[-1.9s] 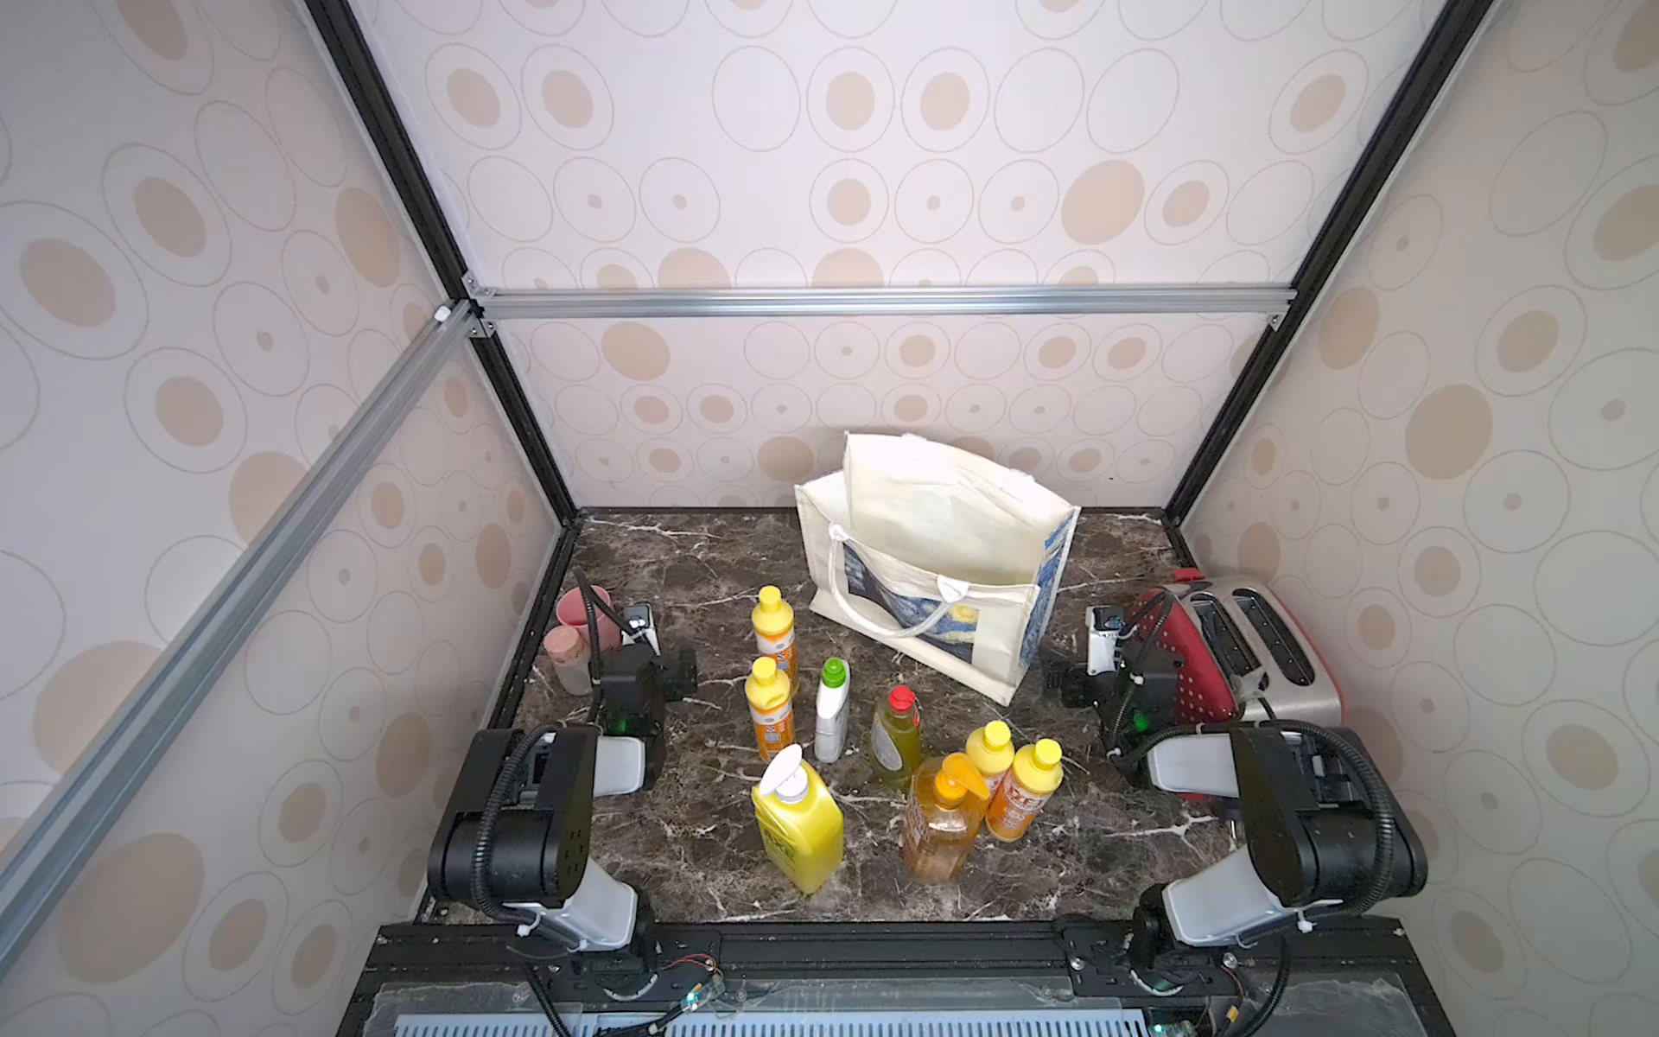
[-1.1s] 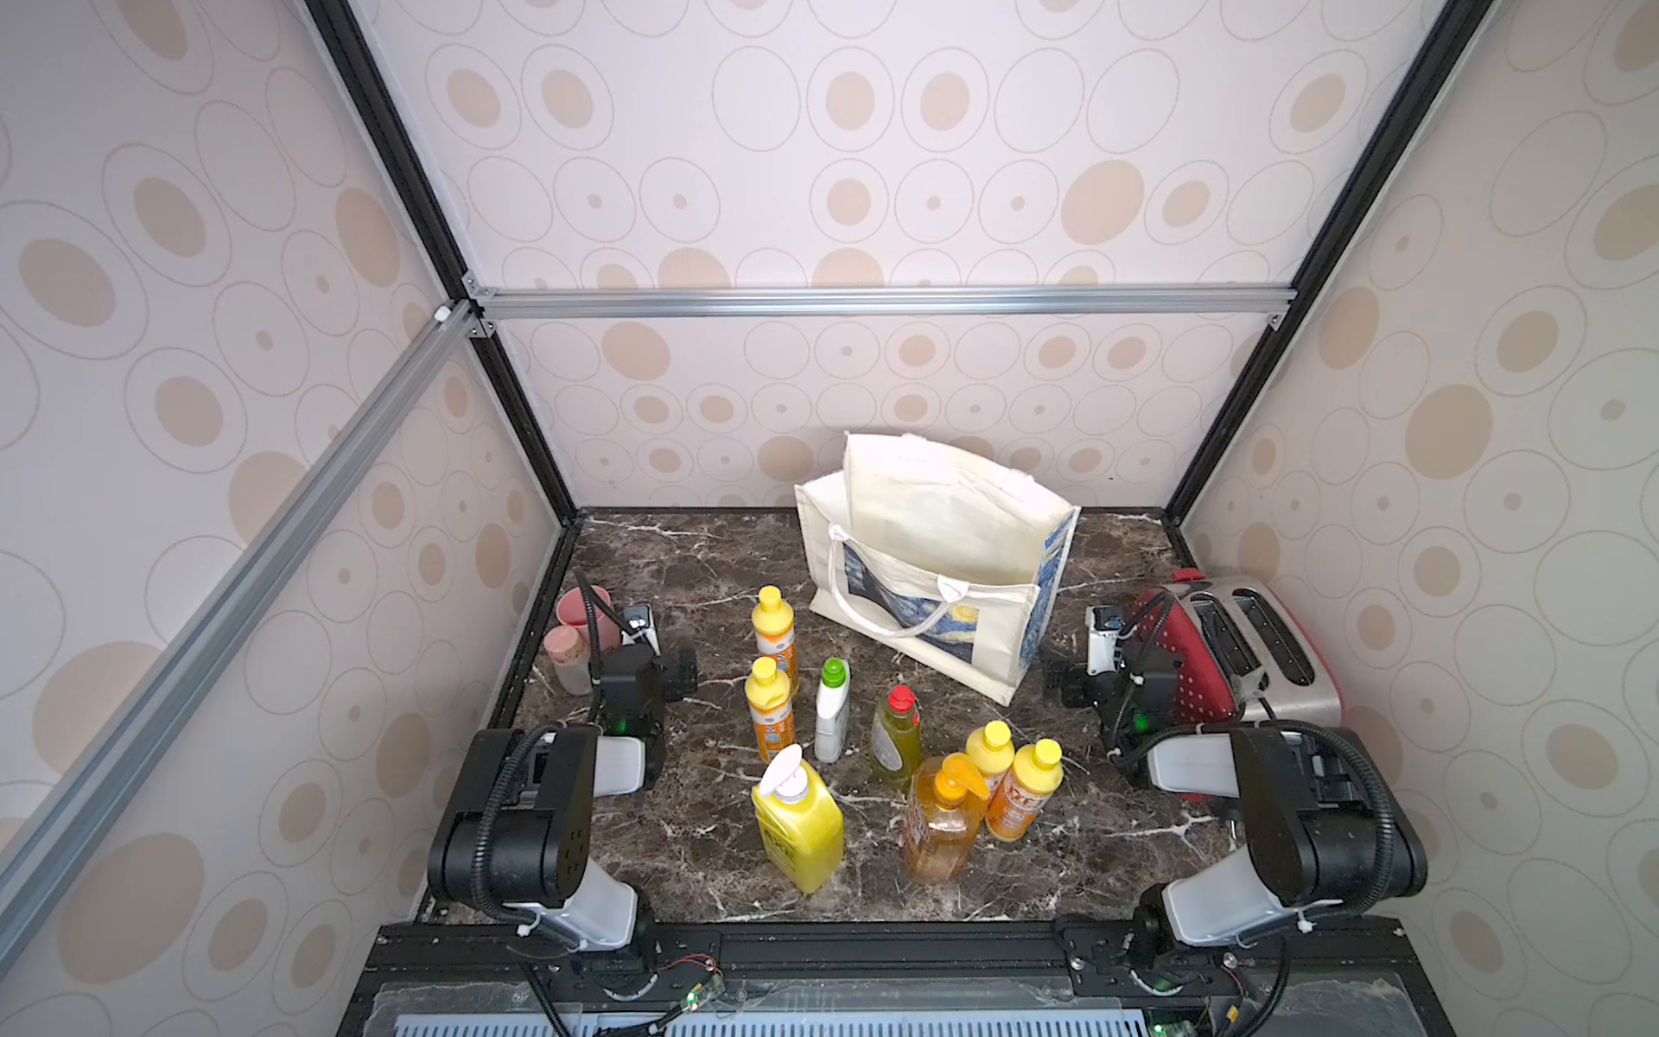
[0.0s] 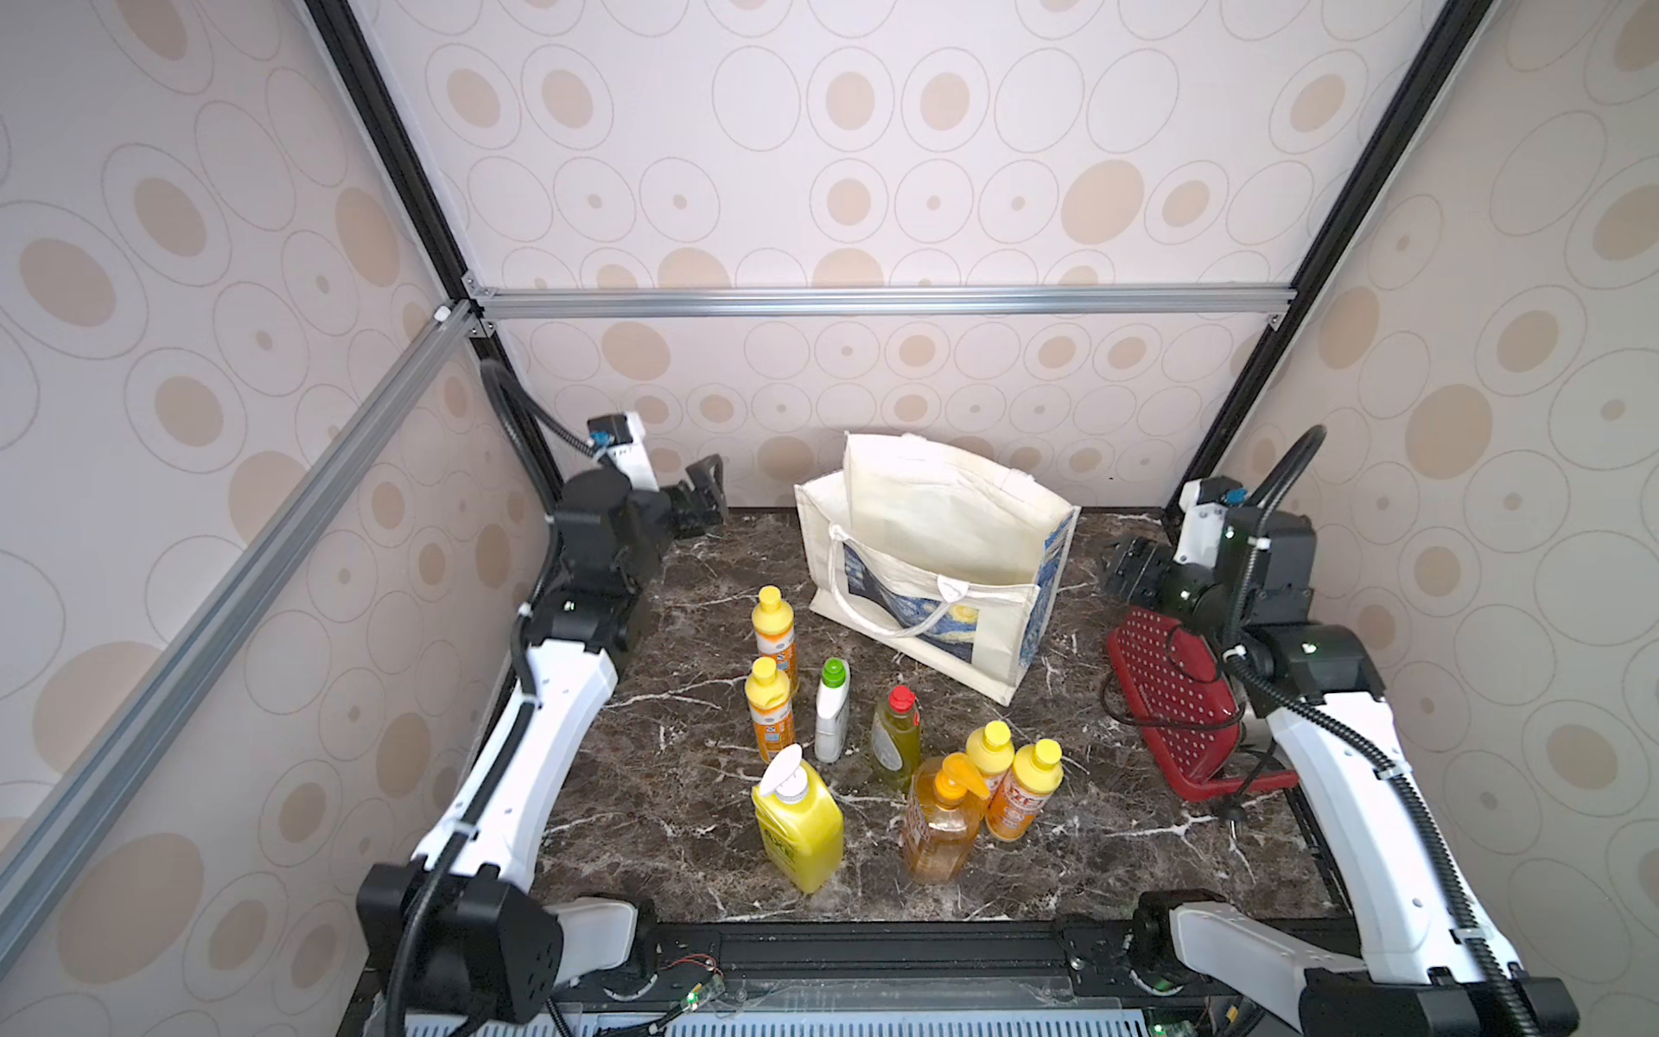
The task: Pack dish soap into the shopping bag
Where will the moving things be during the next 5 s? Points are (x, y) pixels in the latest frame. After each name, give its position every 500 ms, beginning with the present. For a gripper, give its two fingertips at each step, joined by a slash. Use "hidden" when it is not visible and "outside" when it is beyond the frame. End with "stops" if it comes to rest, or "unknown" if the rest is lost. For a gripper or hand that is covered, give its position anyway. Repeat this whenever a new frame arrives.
cream canvas shopping bag: (936, 563) (936, 563) (936, 563) (932, 562) (921, 559) (895, 555) stops
robot's left gripper: (657, 470)/(718, 459) (750, 403)/(802, 406) (813, 449)/(859, 462) (817, 461)/(865, 476) (816, 470)/(820, 471) (793, 494)/(796, 494) (779, 519)/(808, 521) (725, 495)/(786, 502) (640, 526)/(700, 514) (646, 505)/(704, 494) (654, 502)/(710, 491)
robot's right gripper: (1096, 545)/(1149, 564) (1021, 503)/(1079, 520) (1022, 520)/(1081, 531) (1013, 533)/(1071, 543) (1028, 541)/(1031, 541) (1002, 520)/(1005, 520) (1003, 521)/(1017, 519) (985, 511)/(1031, 504) (874, 657)/(901, 623) (843, 773)/(859, 725) (806, 794)/(819, 742)

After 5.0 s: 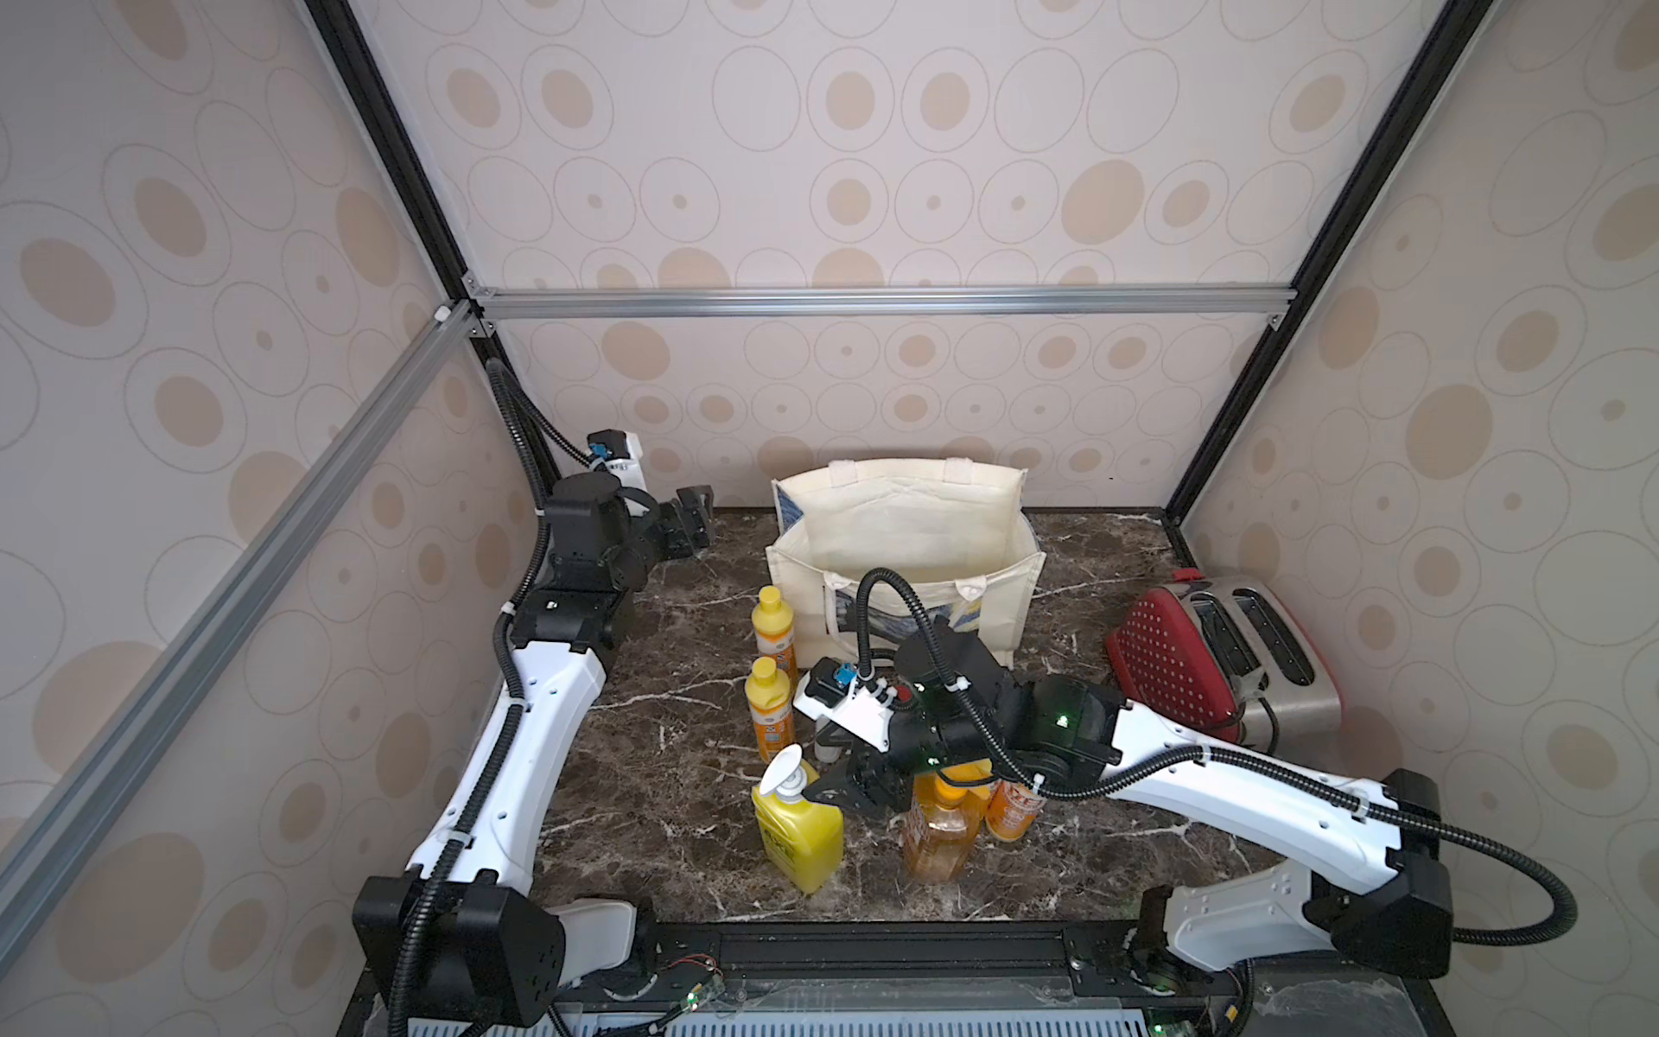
large yellow pump bottle: (798, 822) (798, 822) (798, 822) (805, 817) (811, 813) (800, 779) (803, 682) (852, 569) (882, 509) (907, 471) (932, 446)
robot's left gripper: (654, 502)/(710, 491) (663, 505)/(718, 495) (667, 507)/(722, 497) (668, 506)/(723, 496) (672, 503)/(727, 493) (678, 505)/(733, 495) (693, 504)/(747, 497) (742, 500)/(793, 499) (772, 514)/(807, 516) (793, 531)/(811, 534) (809, 545)/(826, 550)
robot's right gripper: (806, 794)/(819, 742) (782, 797)/(797, 748) (774, 799)/(786, 758) (772, 786)/(780, 758) (784, 775)/(794, 747) (780, 747)/(791, 719) (769, 640)/(783, 610) (837, 486)/(858, 469) (880, 420)/(901, 410) (910, 378)/(931, 370) (950, 334)/(971, 329)

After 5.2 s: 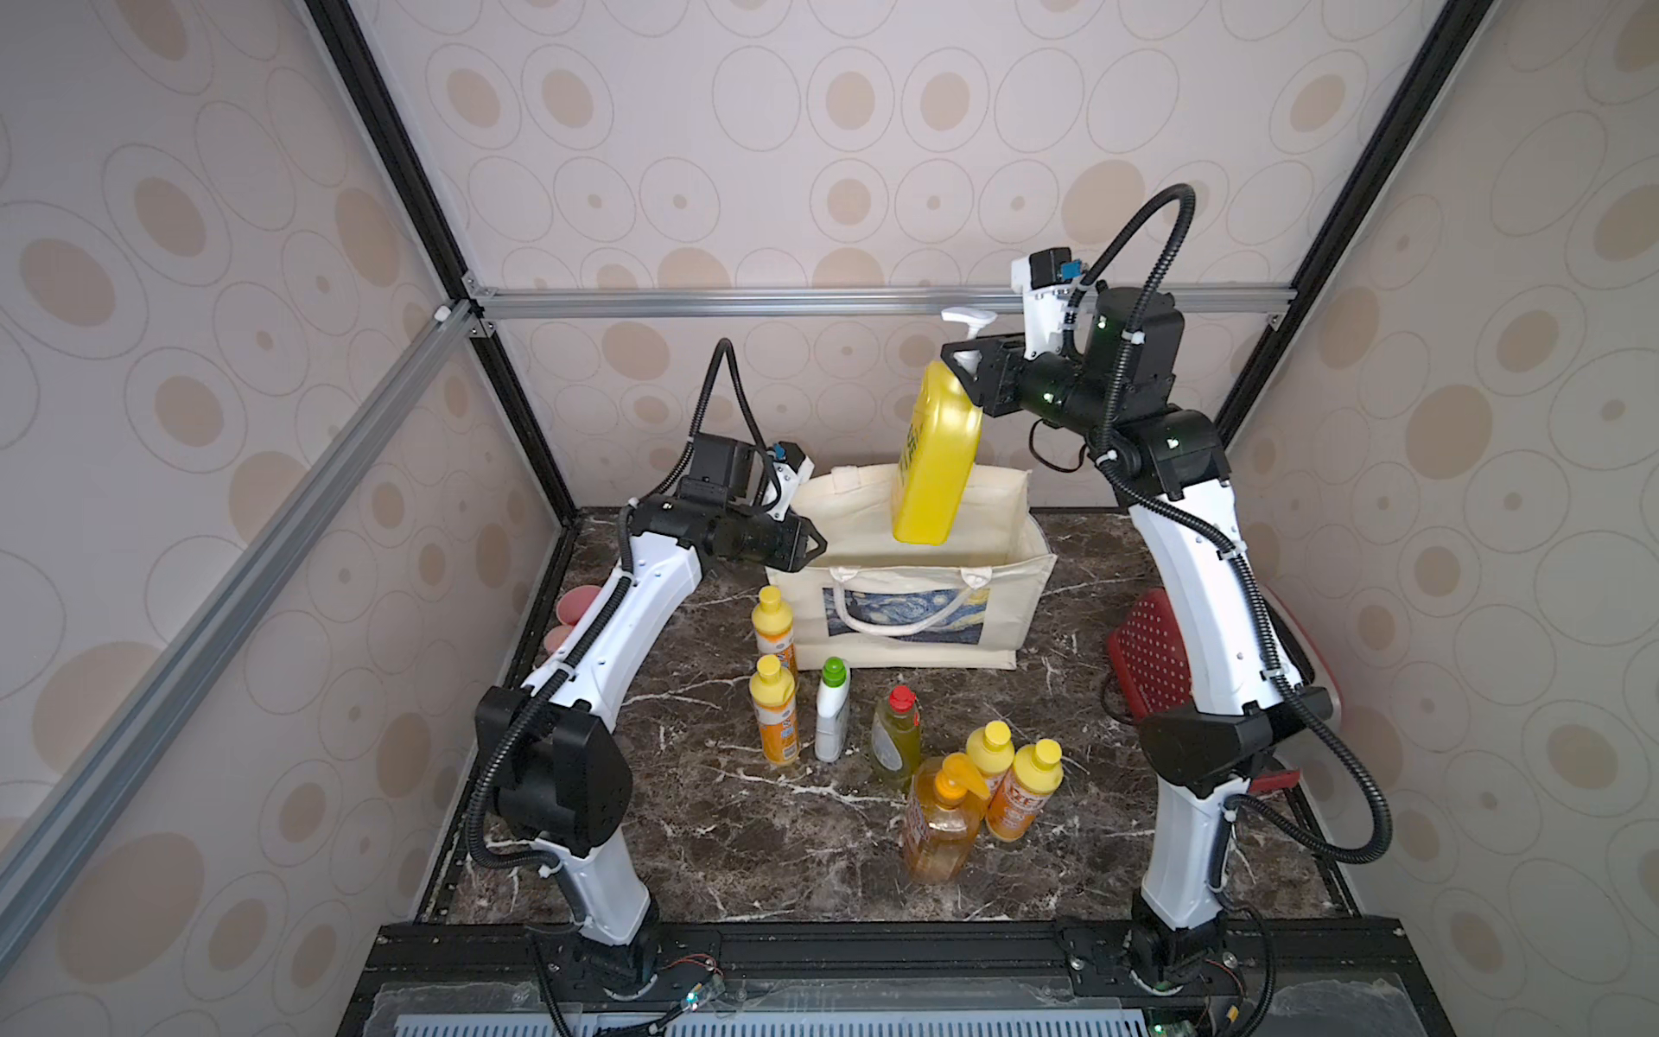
large yellow pump bottle: (938, 441) (899, 475) (854, 536) (830, 564) (823, 569) (821, 571) (820, 573) hidden hidden hidden hidden
robot's left gripper: (809, 541)/(826, 547) (794, 512)/(825, 520) (782, 514)/(812, 520) (774, 516)/(802, 521) (770, 514)/(805, 520) (769, 509)/(808, 518) (821, 502)/(863, 513) (822, 532)/(869, 540) (818, 521)/(862, 526) (833, 527)/(857, 529) (833, 525)/(855, 528)
robot's right gripper: (944, 347)/(966, 344) (900, 393)/(921, 388) (836, 501)/(856, 493) (823, 526)/(842, 517) (816, 534)/(843, 521) (832, 492)/(876, 468) (986, 498)/(1050, 485) (1000, 533)/(1042, 522) (1016, 529)/(1048, 523) (1025, 532)/(1047, 527) (1037, 531)/(1040, 531)

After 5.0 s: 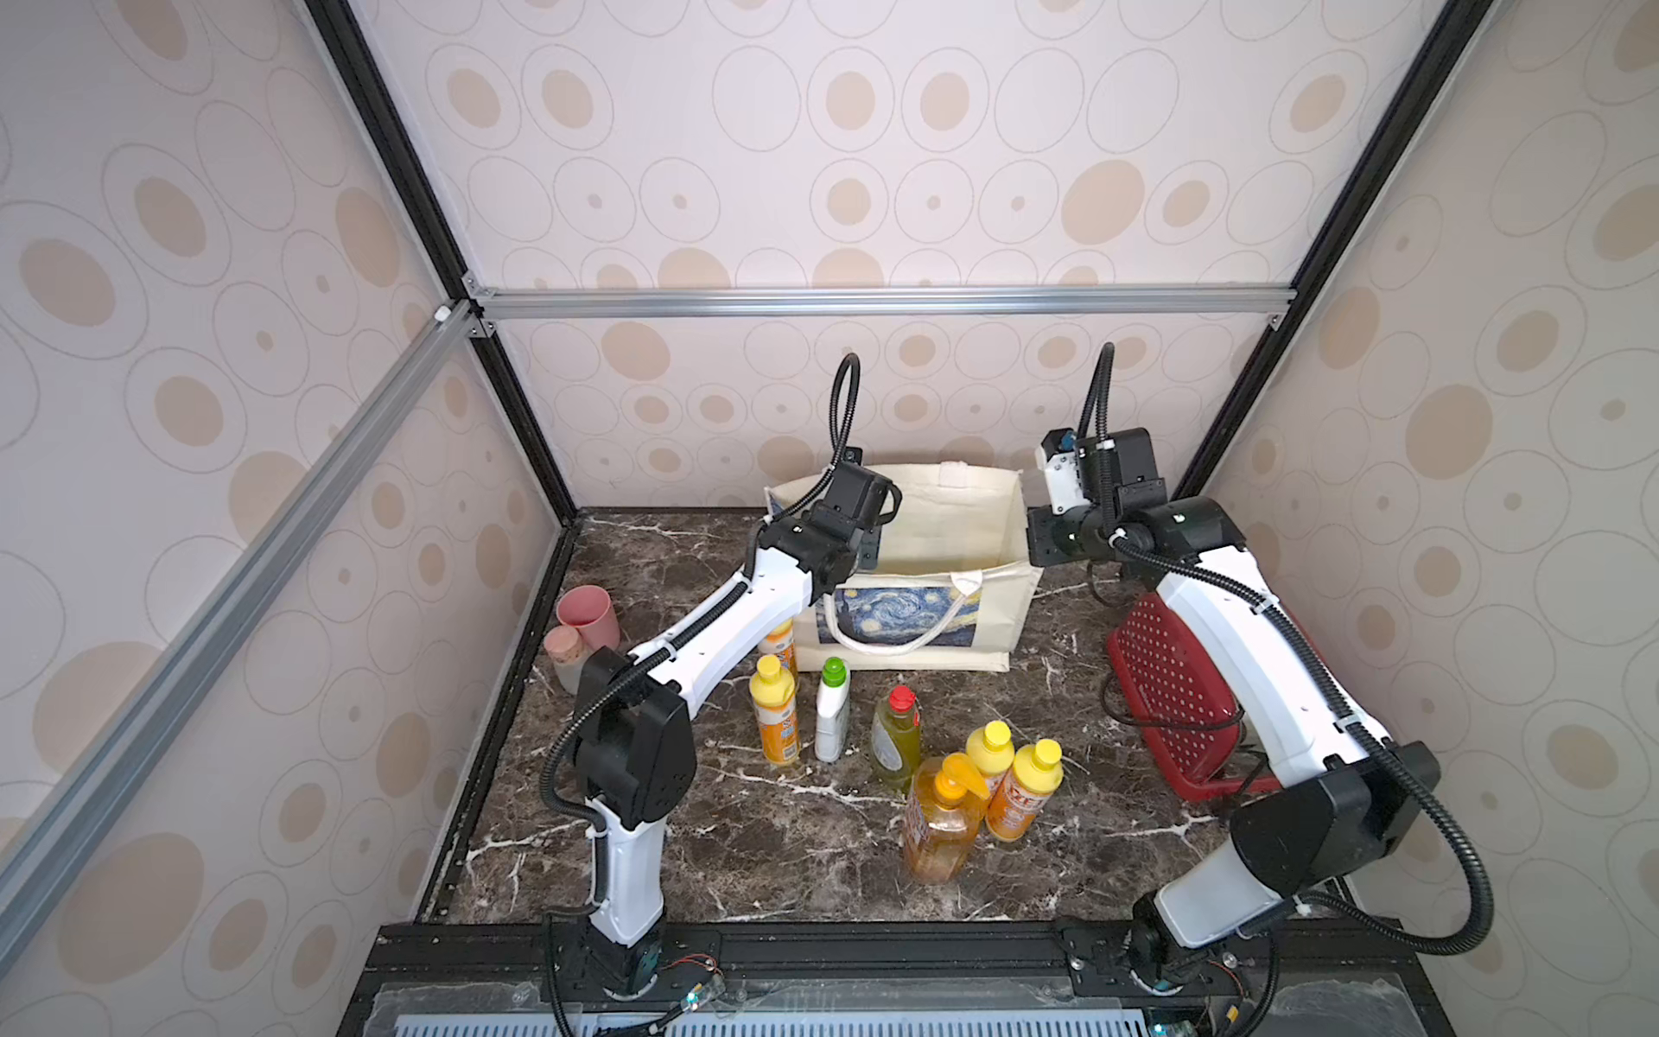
robot's left gripper: (833, 525)/(855, 528) (832, 526)/(854, 531) (834, 521)/(856, 526) (836, 511)/(858, 516) (821, 519)/(843, 526) (820, 524)/(841, 531) (799, 512)/(863, 528) (687, 474)/(761, 471) (728, 542)/(790, 540) (730, 582)/(780, 581) (705, 576)/(771, 575)
robot's right gripper: (1037, 531)/(1040, 531) (1045, 530)/(1048, 530) (1051, 532)/(1053, 532) (1051, 532)/(1054, 532) (1053, 535)/(1056, 534) (1032, 535)/(1066, 530) (1005, 529)/(1041, 524) (900, 522)/(932, 507) (834, 575)/(847, 567) (833, 644)/(844, 637) (882, 617)/(902, 598)

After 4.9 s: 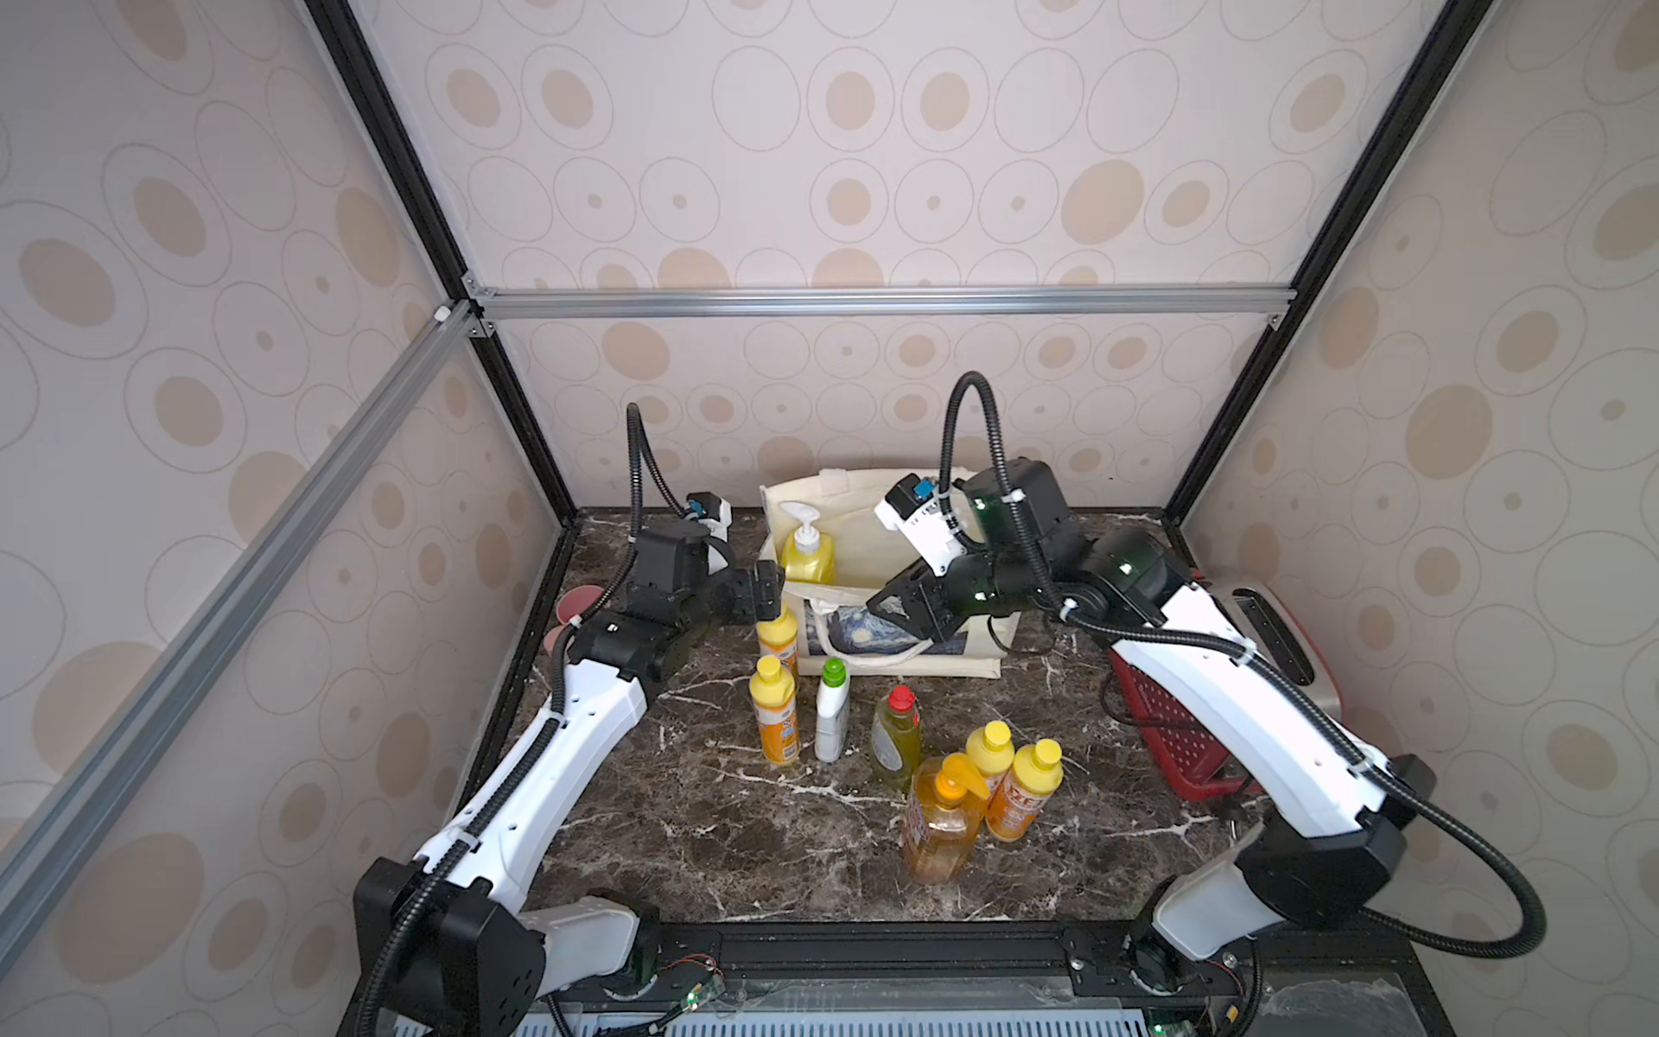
orange bottle with yellow cap: (775, 710) (775, 710) (775, 710) (775, 710) (775, 710) (777, 712) (785, 728) (803, 619) (881, 520) (871, 529) (856, 540)
robot's left gripper: (719, 574)/(781, 574) (655, 624)/(726, 615) (617, 646)/(690, 630) (598, 652)/(665, 628) (608, 652)/(675, 630) (611, 653)/(678, 631) (612, 653)/(678, 631) (617, 651)/(683, 629) (665, 525)/(726, 507) (717, 552)/(774, 546) (727, 561)/(782, 557)
robot's right gripper: (870, 608)/(890, 591) (880, 676)/(900, 653) (807, 728)/(837, 684) (755, 720)/(794, 670) (752, 709)/(793, 661) (755, 701)/(783, 668) (766, 714)/(789, 685) (790, 618)/(815, 584) (892, 480)/(926, 460) (855, 503)/(887, 484) (838, 504)/(869, 489)

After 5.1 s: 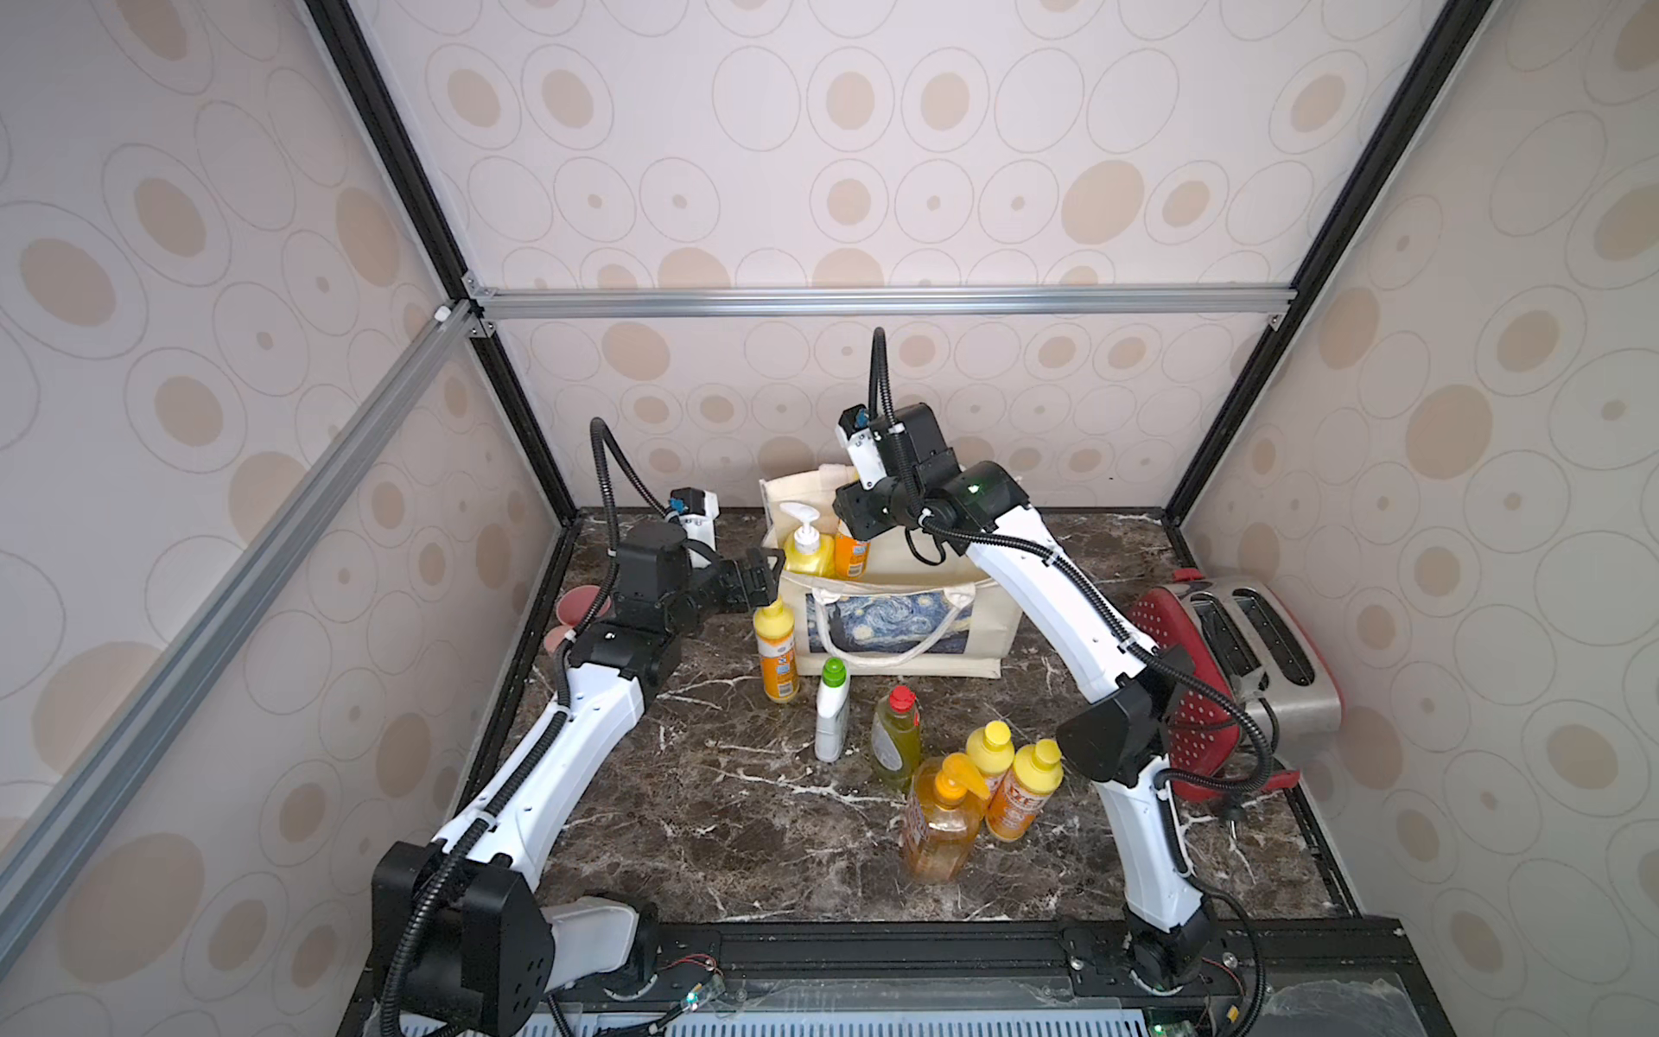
robot's left gripper: (728, 560)/(783, 556) (733, 561)/(787, 558) (735, 562)/(788, 559) (735, 563)/(789, 561) (714, 573)/(773, 570) (650, 593)/(719, 583) (623, 600)/(691, 583) (633, 601)/(700, 586) stops
robot's right gripper: (838, 506)/(869, 492) (836, 539)/(866, 528) (827, 542)/(866, 529) (831, 523)/(870, 511) (878, 508)/(911, 496) (829, 644)/(858, 614) (762, 643)/(798, 610) (751, 641)/(794, 605) (743, 643)/(778, 614) (740, 655)/(768, 628) (764, 619)/(794, 585)

